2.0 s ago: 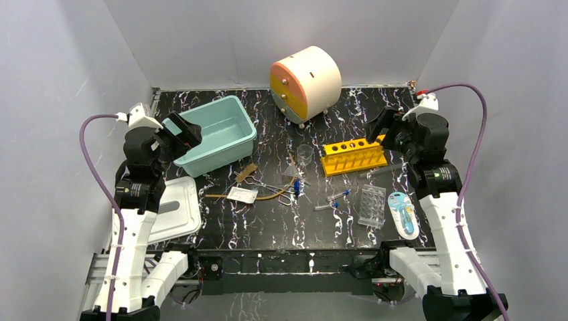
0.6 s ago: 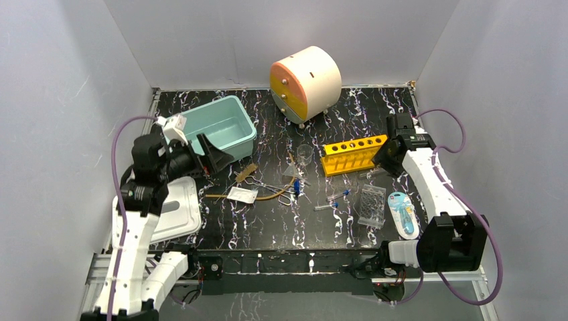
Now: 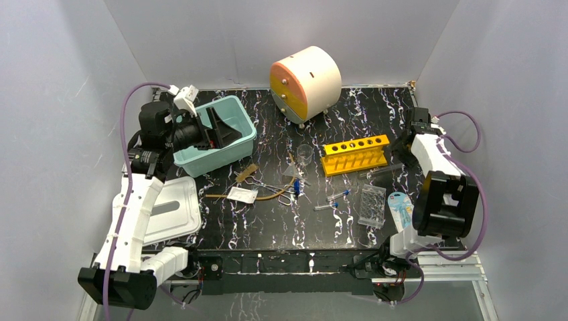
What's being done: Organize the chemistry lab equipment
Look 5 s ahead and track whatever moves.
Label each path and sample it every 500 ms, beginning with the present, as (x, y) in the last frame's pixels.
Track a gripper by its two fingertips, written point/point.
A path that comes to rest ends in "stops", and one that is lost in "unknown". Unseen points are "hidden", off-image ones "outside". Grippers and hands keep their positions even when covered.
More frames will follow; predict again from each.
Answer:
large clear glass test tube: (381, 170) (381, 170) (380, 170) (379, 171) (378, 170) (377, 167) (376, 164) (374, 162) (371, 161) (369, 161) (360, 159)
robot's left gripper: (223, 134)/(242, 133) (227, 127)/(245, 125) (228, 125)/(246, 122) (228, 125)/(246, 122) (250, 134)/(266, 132) (292, 151)/(310, 153) (343, 171)/(361, 178) (357, 176)/(368, 179) (358, 179)/(366, 181) (360, 181)/(363, 182) (348, 173)/(351, 175)
robot's right gripper: (395, 156)/(406, 167) (394, 162)/(401, 170) (394, 165)/(400, 173) (395, 164)/(398, 167) (394, 163)/(396, 166) (398, 150)/(400, 153) (383, 157)/(386, 161) (374, 157)/(377, 160) (372, 154)/(374, 157) (370, 150)/(376, 158) (367, 132)/(377, 145)

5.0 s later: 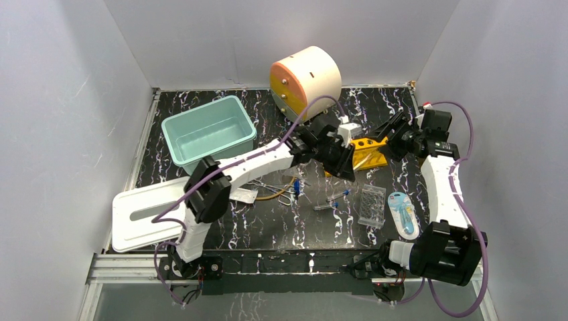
large clear glass test tube: (361, 160) (344, 136) (333, 131) (332, 133) (331, 136) (330, 137) (329, 137) (329, 137) (331, 140) (345, 129) (374, 127)
robot's left gripper: (351, 177)/(354, 179) (332, 157)/(334, 159) (322, 148)/(325, 150) (323, 152)/(325, 154) (322, 154)/(324, 156) (321, 156)/(323, 158) (321, 155)/(323, 157) (319, 151)/(325, 158) (283, 135)/(300, 143) (271, 141)/(290, 141) (273, 142)/(292, 142)
robot's right gripper: (367, 135)/(377, 147) (354, 122)/(360, 134) (352, 117)/(356, 125) (339, 115)/(345, 123) (335, 121)/(339, 126) (335, 123)/(337, 126) (333, 126)/(336, 129) (335, 126)/(336, 128) (344, 122)/(348, 124) (357, 112)/(362, 113) (382, 110)/(388, 111)

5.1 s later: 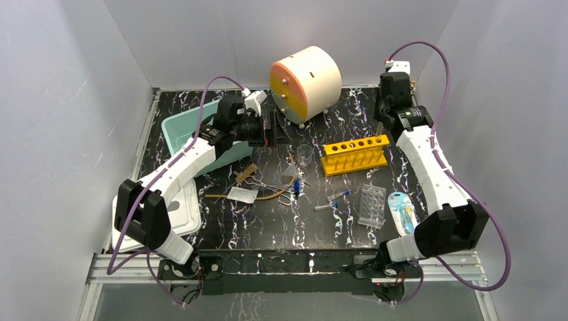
large clear glass test tube: (380, 127) (385, 131) (386, 136) (385, 140) hidden hidden (387, 133) stops
robot's left gripper: (273, 142)/(292, 142) (273, 145)/(292, 145) (272, 147)/(291, 146) (272, 147)/(290, 146) (271, 145)/(290, 144) (271, 144)/(290, 143) (269, 143)/(289, 142) (254, 141)/(277, 140) (248, 152)/(271, 149) (249, 156)/(271, 151) (248, 159)/(271, 154)
robot's right gripper: (383, 111)/(388, 111) (386, 115)/(391, 116) (388, 122)/(393, 124) (388, 132)/(392, 134) (387, 132)/(391, 134) (388, 124)/(393, 126) (383, 118)/(402, 124) (369, 118)/(389, 123) (328, 165)/(345, 166) (341, 194)/(355, 199) (341, 219)/(361, 228)

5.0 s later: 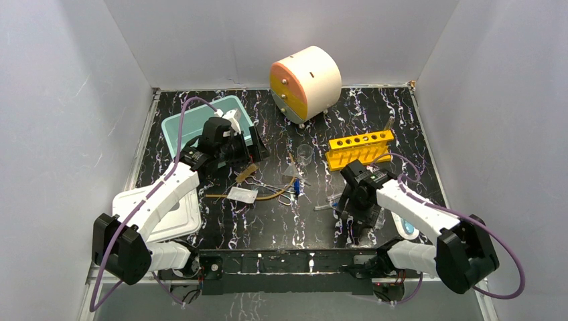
clear plastic tube rack: (373, 207) (375, 203) (377, 197) (378, 189) stops
small blue-capped tube: (338, 195) (338, 195) (338, 195) (338, 195) (338, 195) (338, 195) (339, 196) (338, 194) (330, 185) (318, 173) (316, 172)
small blue-capped tube: (327, 207) (327, 207) (327, 207) (327, 207) (327, 207) (327, 207) (327, 210) (328, 215) stops
robot's left gripper: (248, 159)/(271, 154) (247, 158)/(270, 154) (247, 156)/(270, 152) (247, 156)/(270, 152) (247, 156)/(270, 152) (248, 157)/(271, 153) (249, 156)/(272, 152) (254, 157)/(276, 154) (276, 164)/(296, 162) (303, 174)/(318, 173) (314, 180)/(320, 180)
robot's right gripper: (341, 217)/(361, 227) (359, 211)/(377, 221) (369, 198)/(384, 205) (361, 179)/(376, 187) (342, 184)/(350, 191) (341, 190)/(348, 196) (344, 192)/(346, 195) (343, 188)/(345, 189) (337, 174)/(339, 176) (325, 169)/(326, 170) (321, 167)/(322, 168)

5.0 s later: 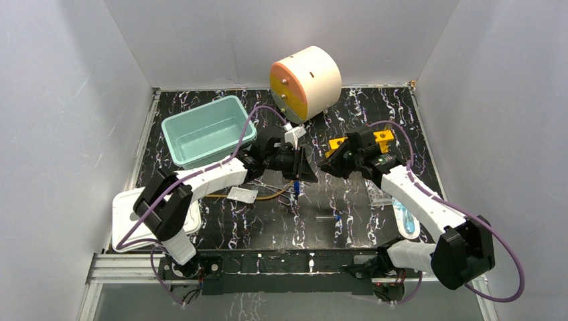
small blue-capped tube: (316, 172) (316, 173) (318, 172) (316, 169) (316, 170) (319, 171) (339, 166) (370, 162) (374, 167) (371, 172) (370, 174)
robot's left gripper: (315, 180)/(318, 180) (315, 179)/(316, 180) (313, 180)/(314, 181) (310, 176)/(312, 177) (311, 178)/(312, 179) (308, 175)/(311, 178) (290, 159)/(306, 167) (284, 161)/(301, 167) stops
robot's right gripper: (320, 166)/(321, 167) (320, 155)/(331, 166) (319, 154)/(328, 164) (318, 163)/(322, 168) (317, 163)/(319, 166) (318, 164)/(319, 166) (343, 155)/(345, 156) (382, 153)/(385, 154) (375, 162)/(378, 163) stops

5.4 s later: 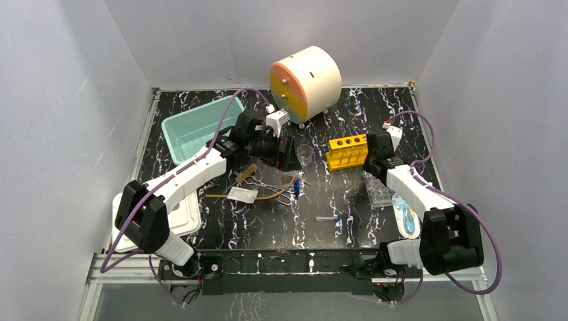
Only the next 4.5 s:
small blue-capped tube: (328, 218) (328, 219) (328, 220) (328, 219) (328, 219) (328, 219) (329, 220) (322, 216) (315, 199) (314, 178)
robot's left gripper: (285, 160)/(302, 167) (285, 160)/(302, 167) (284, 157)/(302, 166) (305, 179)/(317, 194) (312, 212)/(317, 228) (321, 217)/(323, 228) (323, 220)/(324, 222) (316, 216)/(316, 218) (307, 199)/(308, 200) (312, 178)/(313, 179)
robot's right gripper: (372, 166)/(374, 167) (369, 167)/(376, 169) (365, 154)/(381, 159) (361, 164)/(375, 173) (364, 174)/(377, 185) (366, 176)/(378, 187) (366, 176)/(378, 187) (355, 177)/(367, 187) (337, 183)/(348, 194) (322, 173)/(332, 183)

